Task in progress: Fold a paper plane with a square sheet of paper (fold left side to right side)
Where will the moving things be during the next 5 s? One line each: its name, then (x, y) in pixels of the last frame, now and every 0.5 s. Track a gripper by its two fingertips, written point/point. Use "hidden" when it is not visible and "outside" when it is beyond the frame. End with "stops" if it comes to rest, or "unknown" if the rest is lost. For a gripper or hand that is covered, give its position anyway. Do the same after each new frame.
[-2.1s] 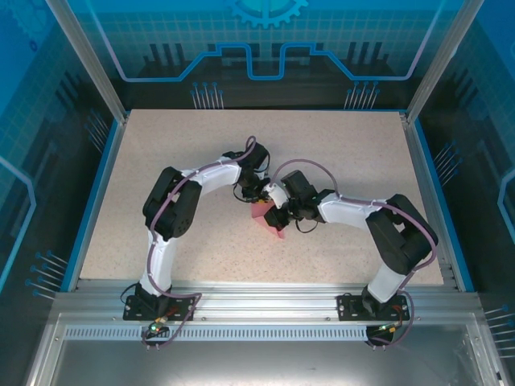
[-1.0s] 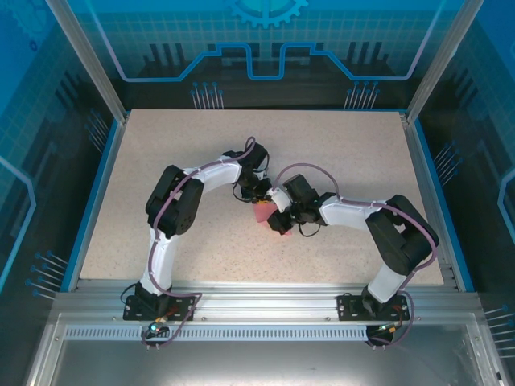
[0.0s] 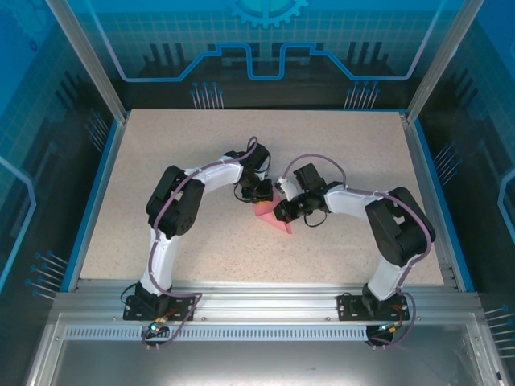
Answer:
robot's left gripper: (266, 203)/(269, 202) (266, 203)/(269, 202) (266, 203)/(269, 202) (266, 203)/(269, 202) (257, 189)/(263, 188) (268, 205)/(270, 205) (266, 216)/(268, 215) stops
robot's right gripper: (274, 215)/(274, 215) (276, 216)/(276, 216) (276, 214)/(276, 214) (276, 216)/(276, 216) (276, 216)/(276, 216) (276, 216)/(276, 216) (276, 216)/(276, 216) (275, 216)/(276, 216) (281, 214)/(287, 213) (275, 227)/(279, 227) (278, 233)/(282, 233)

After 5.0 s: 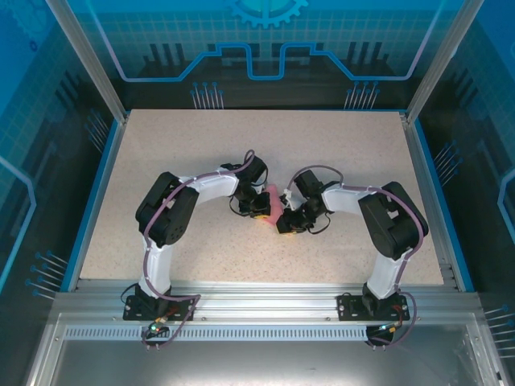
robot's left gripper: (265, 217)/(267, 217) (265, 217)/(267, 217) (265, 217)/(267, 217) (265, 217)/(269, 216) (267, 216)/(270, 215) (274, 226)/(276, 226) (276, 226)/(278, 226) (275, 227)/(277, 227) (264, 220)/(266, 219) (242, 210)/(244, 210) (261, 216)/(264, 216)

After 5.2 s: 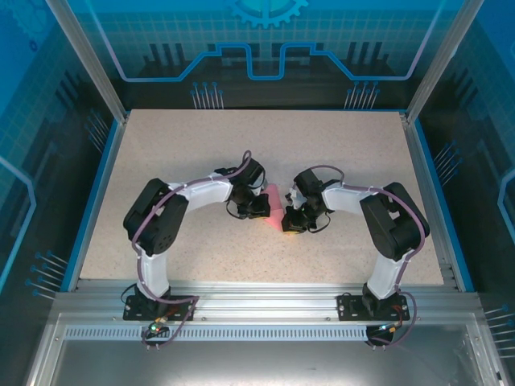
robot's left gripper: (265, 217)/(267, 217) (265, 218)/(267, 218) (265, 218)/(267, 218) (267, 219)/(268, 219) (265, 218)/(269, 217) (251, 206)/(266, 204) (253, 212)/(268, 208) (263, 206)/(269, 204) (264, 204)/(269, 203) (263, 206)/(267, 205) (253, 202)/(263, 199)
robot's right gripper: (285, 232)/(286, 232) (288, 233)/(289, 233) (281, 228)/(282, 228) (287, 235)/(288, 235) (298, 243)/(301, 243) (281, 210)/(293, 207) (283, 211)/(297, 209) (280, 230)/(294, 221) (275, 232)/(286, 221) (277, 227)/(285, 220) (278, 228)/(282, 224)

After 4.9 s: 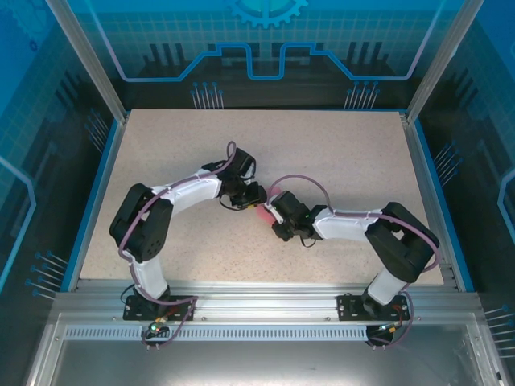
robot's left gripper: (256, 205)/(264, 202) (242, 198)/(254, 194) (258, 218)/(265, 216) (266, 211)/(271, 210) (267, 214)/(272, 212) (267, 214)/(272, 212) (264, 211)/(272, 208) (268, 206)/(268, 206) (268, 214)/(268, 213) stops
robot's right gripper: (278, 227)/(283, 223) (280, 226)/(281, 225) (282, 224)/(283, 223) (282, 224)/(283, 224) (281, 225)/(285, 223) (275, 217)/(280, 215) (276, 218)/(277, 218) (279, 216)/(279, 216) (281, 215)/(281, 215) (283, 214)/(283, 214) (286, 215)/(286, 215)

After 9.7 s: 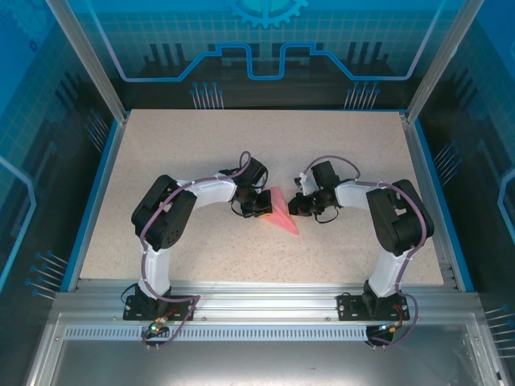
robot's left gripper: (268, 214)/(269, 214) (268, 214)/(269, 214) (271, 203)/(274, 202) (278, 202)/(280, 201) (278, 206)/(279, 206) (277, 208)/(278, 207) (277, 207)/(278, 207) (277, 207)/(278, 207) (277, 207)/(278, 207) (280, 211)/(280, 211) (280, 211)/(280, 211)
robot's right gripper: (288, 212)/(288, 212) (288, 213)/(288, 213) (288, 213)/(288, 213) (288, 213)/(288, 213) (288, 213)/(288, 213) (286, 211)/(290, 211) (282, 211)/(286, 212) (282, 220)/(286, 221) (285, 224)/(289, 225) (291, 231)/(294, 232) (296, 237)/(299, 237)

